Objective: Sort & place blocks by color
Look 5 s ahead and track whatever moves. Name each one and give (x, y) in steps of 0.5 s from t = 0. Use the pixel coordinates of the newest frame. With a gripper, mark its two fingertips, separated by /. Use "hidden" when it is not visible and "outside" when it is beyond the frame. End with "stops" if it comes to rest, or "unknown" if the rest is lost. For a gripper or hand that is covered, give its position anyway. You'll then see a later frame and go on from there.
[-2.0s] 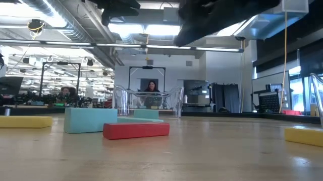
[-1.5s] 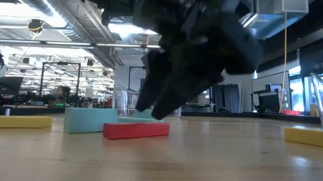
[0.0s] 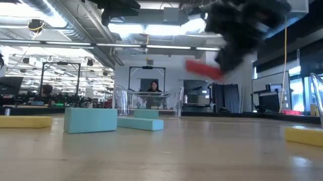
red block: (204, 70) (167, 18) hidden hidden hidden (145, 1) hidden hidden (163, 1) (179, 1) (201, 1)
robot's left gripper: (139, 14)/(140, 8) (140, 8)/outside outside outside outside outside outside outside outside outside outside
robot's right gripper: (218, 75)/(215, 79) (167, 13)/(167, 20) outside outside outside outside/(172, 7) outside/(162, 7) outside/(156, 9) outside/(156, 2) outside/(168, 3) outside

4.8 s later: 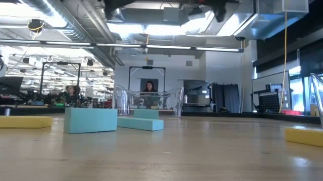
robot's left gripper: outside outside outside outside outside outside outside outside outside (128, 19)/(128, 3) (74, 82)/(63, 71)
robot's right gripper: outside/(194, 0) outside outside outside outside outside outside outside/(193, 2) outside/(191, 1) outside/(192, 3) outside/(193, 9)

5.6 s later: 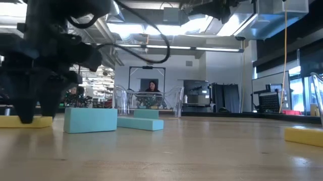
yellow block: (25, 122) (25, 121) (67, 96) (137, 9) (155, 4) (153, 3) hidden hidden hidden hidden hidden
robot's left gripper: (47, 122)/(27, 123) (43, 125)/(29, 127) (93, 94)/(91, 92) (143, 2)/outside outside outside outside outside outside outside (36, 9)/outside
robot's right gripper: outside/(193, 10) outside/(193, 12) outside/(193, 13) outside/(194, 14) outside/(193, 12) outside/(193, 13) outside/(195, 20) (194, 4)/(196, 23) (193, 7)/(197, 25) stops

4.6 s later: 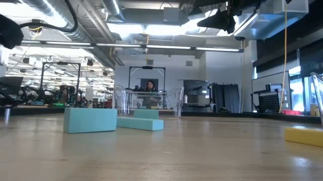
yellow block: (308, 137) (308, 137) (308, 137) (308, 137) (308, 137) (308, 137) (308, 137) (308, 137) (308, 137) (301, 131) (252, 101)
robot's left gripper: outside (72, 5)/outside (141, 7)/outside (140, 9)/outside (140, 11)/outside (139, 13)/(140, 1) (139, 15)/(140, 4) stops
robot's right gripper: (193, 7)/(197, 25) (193, 6)/(197, 24) (193, 4)/(196, 23) outside/(194, 16) outside/(195, 20) (221, 3)/(229, 37) (311, 56)/outside (303, 115)/outside (311, 141)/outside outside (245, 101)/(244, 103)

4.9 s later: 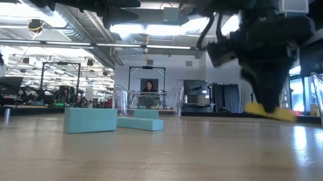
yellow block: (271, 112) (198, 55) (172, 15) (169, 8) (168, 5) (168, 5) (161, 5) (144, 5) (127, 4) (121, 4) (121, 4)
robot's left gripper: (139, 17)/(141, 5) (139, 17)/(141, 5) (140, 14)/outside (140, 15)/outside (163, 14)/outside (175, 13)/outside (175, 13)/(176, 4) (151, 18)/(152, 11) (128, 9)/(128, 0) stops
robot's right gripper: (266, 113)/(263, 114) (189, 54)/(190, 61) (169, 7)/(169, 16) (169, 3)/(168, 12) outside/(168, 8) outside/(168, 7) outside/(168, 6) outside/(184, 20) outside/(201, 1) stops

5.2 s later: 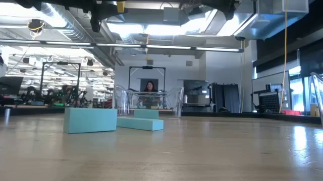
teal block: (146, 115) (146, 115) (146, 115) (146, 115) (146, 115) (146, 115) (146, 115) (146, 115) (147, 115) (150, 115) (154, 115)
robot's left gripper: (128, 9)/(128, 0) (128, 11)/(128, 3) (89, 27)/(87, 20) outside outside outside (28, 1)/outside (135, 42)/(133, 31) (159, 74)/(159, 67) (151, 117)/(150, 117) (152, 121)/(152, 121)
robot's right gripper: outside/(201, 2) outside/(201, 4) outside/(202, 14) (195, 5)/(197, 26) (195, 6)/(197, 27) (195, 6)/(197, 27) (195, 6)/(197, 27) outside/(195, 22) outside/(193, 11) stops

